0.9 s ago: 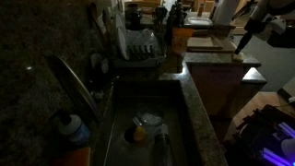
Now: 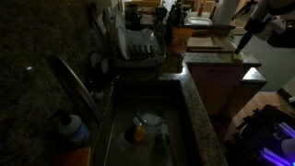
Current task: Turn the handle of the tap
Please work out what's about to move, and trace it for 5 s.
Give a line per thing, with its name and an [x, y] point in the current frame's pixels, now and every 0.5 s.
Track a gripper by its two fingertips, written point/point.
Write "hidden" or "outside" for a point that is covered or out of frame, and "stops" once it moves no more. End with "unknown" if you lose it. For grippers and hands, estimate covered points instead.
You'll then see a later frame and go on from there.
black robot gripper: [236, 55]/[235, 53] [226, 67]/[225, 64] [206, 95]/[204, 88] [199, 107]/[189, 93] [185, 99]/[177, 82] [178, 96]/[169, 82] [150, 103]/[138, 87] [143, 105]/[132, 88] [116, 102]/[112, 86] [107, 98]/[102, 83] [97, 94]/[94, 79]

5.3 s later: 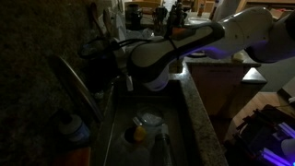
black robot gripper: [92, 91]/[89, 77] [92, 90]/[90, 76] [92, 89]/[90, 74] [92, 88]/[90, 74] [92, 88]/[90, 74] [93, 90]/[91, 75] [94, 90]/[92, 76] [95, 90]/[92, 76] [95, 90]/[93, 76] [98, 91]/[95, 76] [101, 91]/[99, 76]

